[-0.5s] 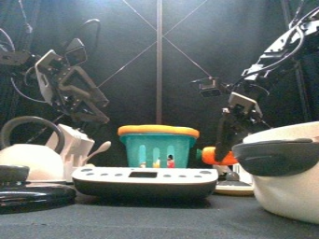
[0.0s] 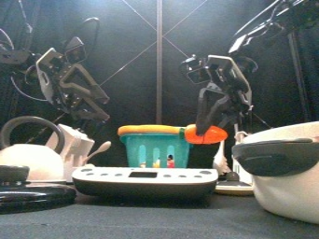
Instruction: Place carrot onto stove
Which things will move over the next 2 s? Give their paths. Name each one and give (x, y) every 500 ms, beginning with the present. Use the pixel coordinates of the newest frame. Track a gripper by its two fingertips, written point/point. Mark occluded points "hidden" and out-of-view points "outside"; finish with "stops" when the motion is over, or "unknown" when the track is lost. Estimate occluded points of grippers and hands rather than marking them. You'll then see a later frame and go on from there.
orange toy carrot: (204, 134) (177, 139) (166, 140) (163, 149) (160, 155)
left gripper: (109, 118)/(108, 100) (103, 118)/(100, 99) (95, 107)/(92, 87) (93, 111)/(88, 93) (91, 114)/(86, 96)
right gripper: (199, 135)/(213, 134) (167, 141)/(187, 140) (153, 142)/(175, 150) (150, 152)/(172, 160) (148, 158)/(170, 166)

